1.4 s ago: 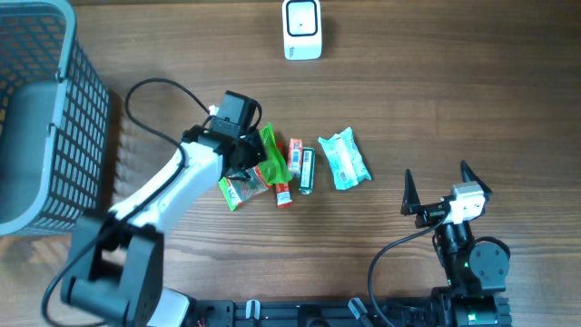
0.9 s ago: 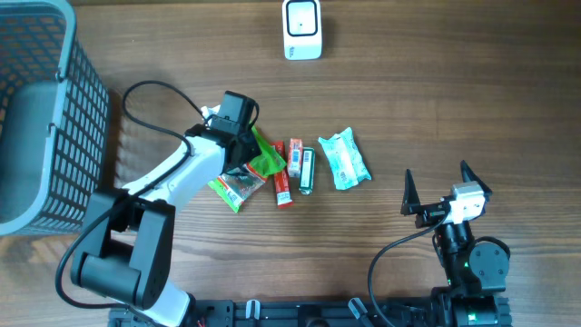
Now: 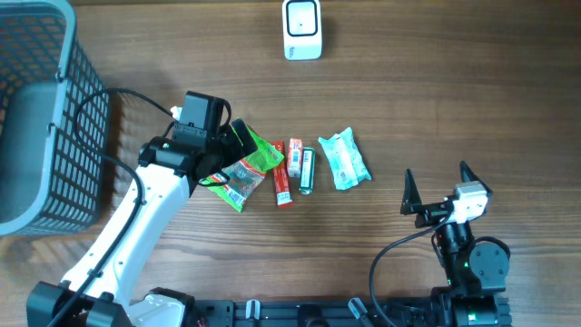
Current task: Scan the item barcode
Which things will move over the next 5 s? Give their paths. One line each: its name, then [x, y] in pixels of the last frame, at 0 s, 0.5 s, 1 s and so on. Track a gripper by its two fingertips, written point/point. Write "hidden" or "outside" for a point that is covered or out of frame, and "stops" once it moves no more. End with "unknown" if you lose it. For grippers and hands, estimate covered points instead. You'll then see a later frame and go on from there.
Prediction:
light teal packet: [344, 159] [344, 159] [344, 159] [344, 159] [344, 159] [346, 158] [340, 153] [335, 148] [324, 142] [310, 135] [296, 127]
robot's left gripper: [210, 160]/[249, 139] [210, 160]/[248, 139] [210, 160]/[249, 139] [210, 160]/[249, 139] [210, 160]/[249, 139] [210, 160]/[249, 139] [210, 160]/[249, 139] [254, 138]/[287, 125] [307, 140]/[317, 142] [308, 129]/[308, 129] [290, 124]/[290, 124]
robot's right gripper: [408, 170]/[458, 163] [433, 153]/[489, 148] [408, 129]/[430, 125] [369, 141]/[387, 137] [344, 151]/[362, 144] [347, 160]/[353, 157] [352, 139]/[354, 138] [344, 147]/[346, 147] [324, 145]/[325, 144] [317, 147]/[322, 145] [316, 155]/[312, 150]

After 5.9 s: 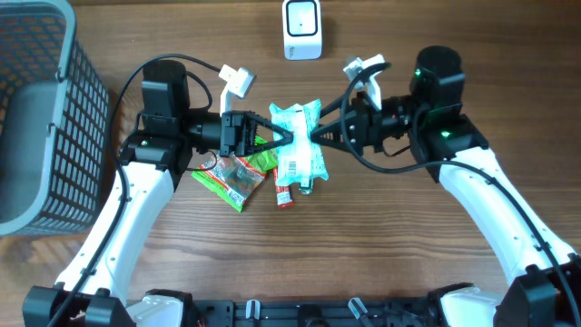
light teal packet: [299, 144] [298, 144] [295, 138] [292, 131] [302, 124] [325, 109] [357, 41] hidden hidden [304, 11] hidden
robot's left gripper: [290, 138]/[290, 138] [290, 139]/[290, 139] [291, 137]/[289, 140] [290, 139]/[290, 140] [286, 130]/[291, 134] [222, 119]/[256, 113] [184, 117]/[225, 107] stops
robot's right gripper: [313, 137]/[309, 125] [313, 142]/[308, 135] [303, 142]/[303, 141] [297, 128]/[298, 127] [305, 115]/[306, 113] [327, 112]/[330, 111] [375, 18]/[379, 15] [303, 11]/[306, 7] outside [293, 7]/[295, 5] [327, 5]/[331, 2]

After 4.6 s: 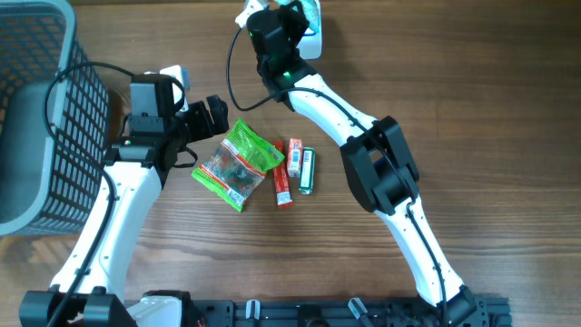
light teal packet: [304, 11] hidden hidden [425, 131] stops
robot's right gripper: [295, 6]/[297, 3] [358, 21]/[362, 18] [431, 101]/[435, 100] [412, 120]/[441, 112] [333, 134]/[354, 131] [297, 160]/[328, 159] [299, 178]/[323, 176] [295, 176]/[316, 174] [292, 173]/[316, 170] [296, 178]/[317, 176] [309, 177]/[320, 176]

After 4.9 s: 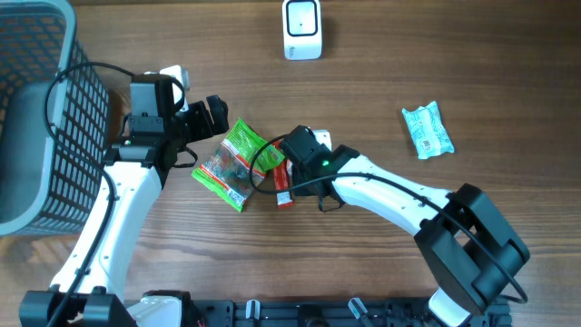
robot's right gripper: [307, 179]/[318, 178] [353, 157]/[363, 156] [358, 147]/[370, 145] [358, 148]/[370, 146] [359, 149]/[370, 147] [356, 149]/[372, 147] [355, 148]/[371, 145] [358, 149]/[368, 147] [377, 149]/[385, 147] [374, 142]/[382, 141] [365, 153]/[374, 151]

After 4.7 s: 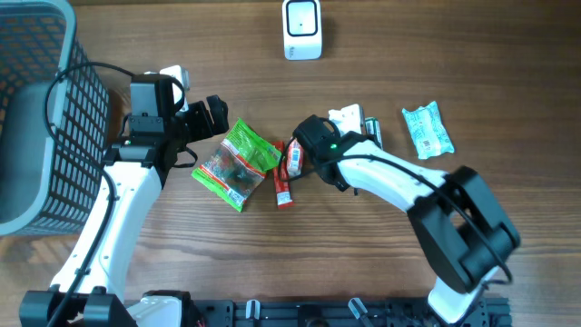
dark green and white box: [373, 139] [371, 143] [369, 146] [367, 149] [366, 149] [365, 150] [367, 148] [377, 132] [386, 94] hidden hidden
robot's right gripper: [370, 146]/[377, 145] [361, 155]/[374, 151] [349, 140]/[371, 136] [372, 150]/[386, 151] [365, 154]/[381, 155] [358, 158]/[374, 157] [361, 159]/[376, 158] [372, 148]/[380, 147] [391, 48]/[400, 46] [328, 9]/[334, 4] [322, 15]/[325, 10]

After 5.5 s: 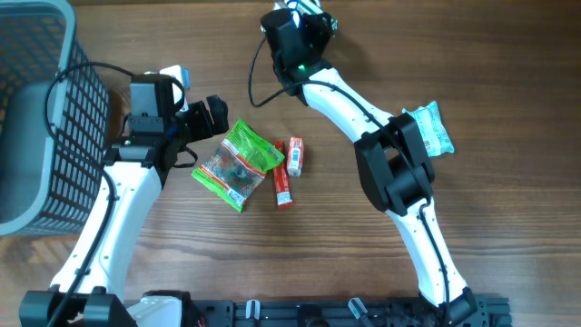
light teal packet: [428, 131] [428, 131] [428, 131] [429, 131] [440, 132] stops
dark green and white box: [315, 12] hidden [399, 125] [403, 140] [417, 137] hidden [419, 136] stops
small orange and white box: [295, 157] [295, 157] [295, 157] [295, 157] [295, 157] [295, 157] [295, 157] [295, 157] hidden [348, 138] [334, 144]
robot's right gripper: [323, 23]/[325, 17] [368, 53]/[376, 48] [394, 134]/[402, 132] [378, 140]/[385, 139] [403, 137]/[404, 137] [318, 126]/[347, 124] [273, 156]/[302, 154] [285, 156]/[302, 156] [291, 158]/[303, 157] [345, 135]/[353, 135] [334, 146]/[352, 145]

